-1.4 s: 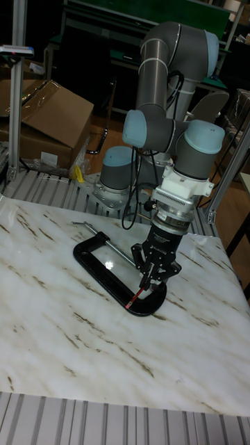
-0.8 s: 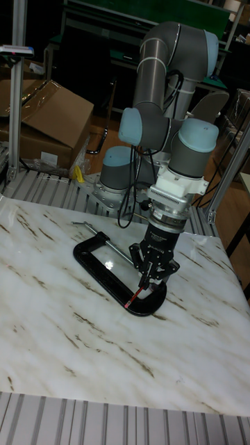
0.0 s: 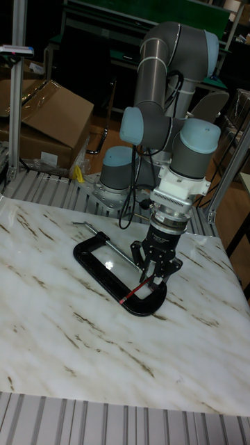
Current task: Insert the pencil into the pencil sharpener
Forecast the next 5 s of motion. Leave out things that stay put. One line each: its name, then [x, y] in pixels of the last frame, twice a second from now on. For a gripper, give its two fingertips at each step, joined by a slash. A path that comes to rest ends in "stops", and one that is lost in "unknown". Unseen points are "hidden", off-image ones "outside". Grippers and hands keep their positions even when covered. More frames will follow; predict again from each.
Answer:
black robot gripper: [141, 282]/[150, 287] [140, 278]/[150, 283] [140, 275]/[147, 278] [143, 282]/[148, 284] [146, 288]/[149, 290] [153, 293]/[157, 294] [159, 296]/[163, 297] [163, 299]/[167, 300] [164, 284]/[167, 285] [164, 269]/[167, 270] [164, 263]/[168, 264]

